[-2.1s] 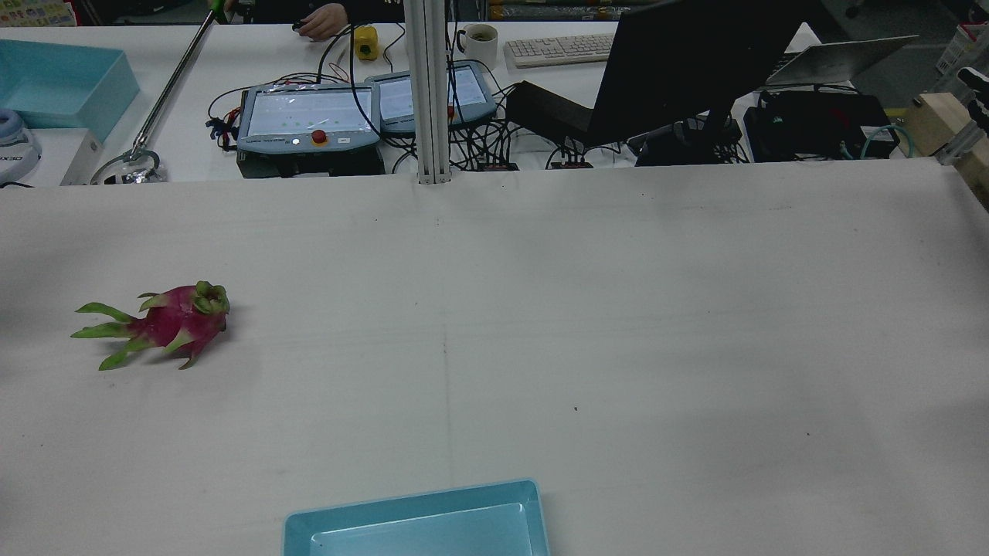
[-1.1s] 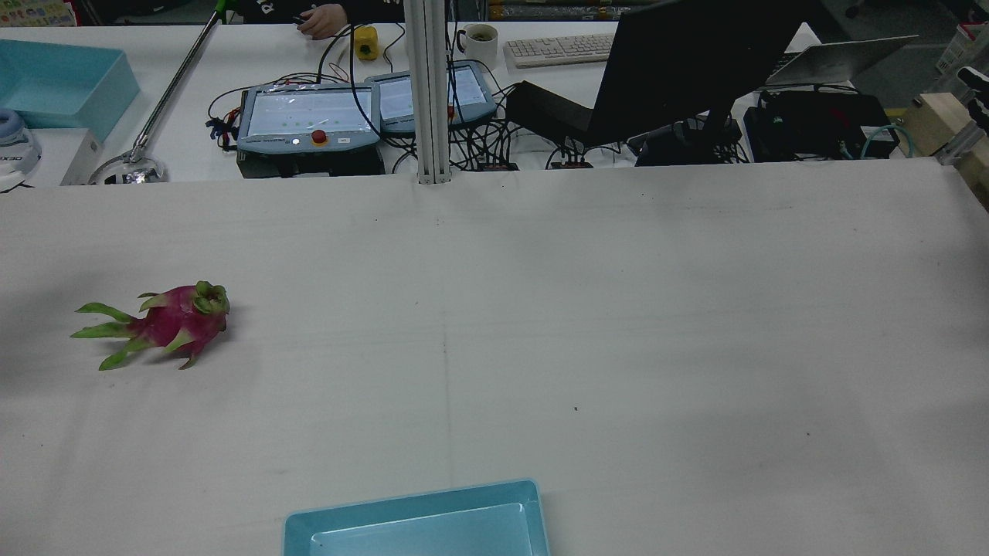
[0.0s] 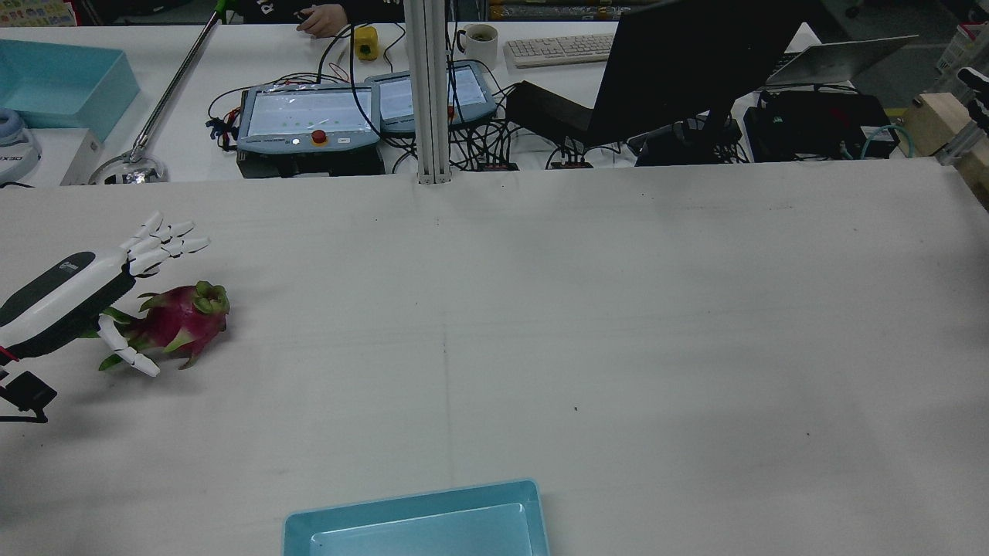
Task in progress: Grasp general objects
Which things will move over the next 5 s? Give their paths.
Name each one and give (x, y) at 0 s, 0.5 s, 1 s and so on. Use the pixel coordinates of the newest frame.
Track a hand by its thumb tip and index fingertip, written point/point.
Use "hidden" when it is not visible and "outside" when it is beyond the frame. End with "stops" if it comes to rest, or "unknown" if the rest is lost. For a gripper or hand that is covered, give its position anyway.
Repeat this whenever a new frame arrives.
pink dragon fruit: (173, 321) (173, 321) (173, 321) (174, 322) (175, 323) (176, 329) (178, 339) (182, 339) (190, 342) stops
white five-fingered robot hand: (158, 372)/(210, 241) (174, 374)/(227, 244) (191, 376)/(246, 253) (202, 378)/(259, 264) (199, 381)/(260, 274) (176, 390)/(253, 279) (172, 389)/(249, 282) (182, 379)/(248, 280) (203, 370)/(250, 271) (206, 360)/(246, 270) (207, 358)/(248, 260)

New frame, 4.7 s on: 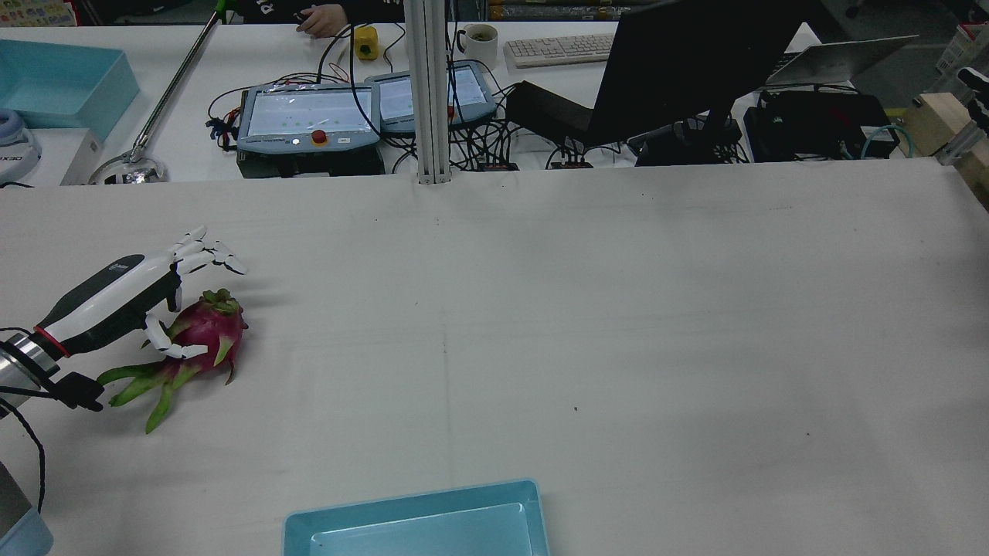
pink dragon fruit: (196, 344) (196, 344) (196, 344) (193, 346) (194, 346) (206, 342) (218, 339) (236, 313) (265, 292) (352, 375) (422, 459)
white five-fingered robot hand: (207, 349)/(246, 272) (207, 363)/(249, 254) (198, 397)/(259, 270) (206, 385)/(252, 297) (218, 373)/(250, 315) (237, 366)/(260, 315) (256, 359)/(269, 315) (273, 326)/(290, 289) (298, 295)/(323, 264) (384, 382)/(415, 351) (453, 473)/(490, 443)

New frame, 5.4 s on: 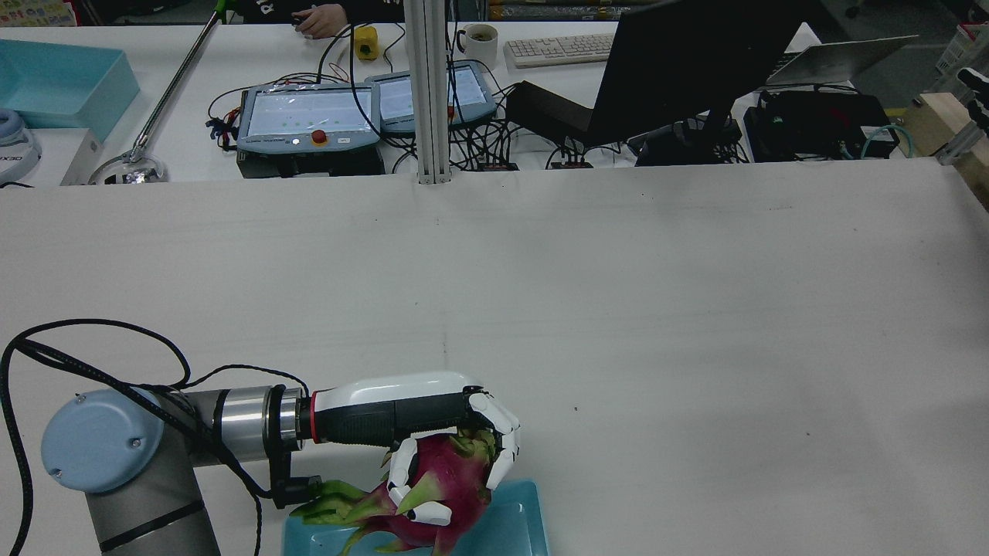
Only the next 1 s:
pink dragon fruit: (423, 494) (378, 523) hidden
white five-fingered robot hand: (450, 516)/(490, 486) (368, 550)/(438, 520) (336, 554)/(492, 490)

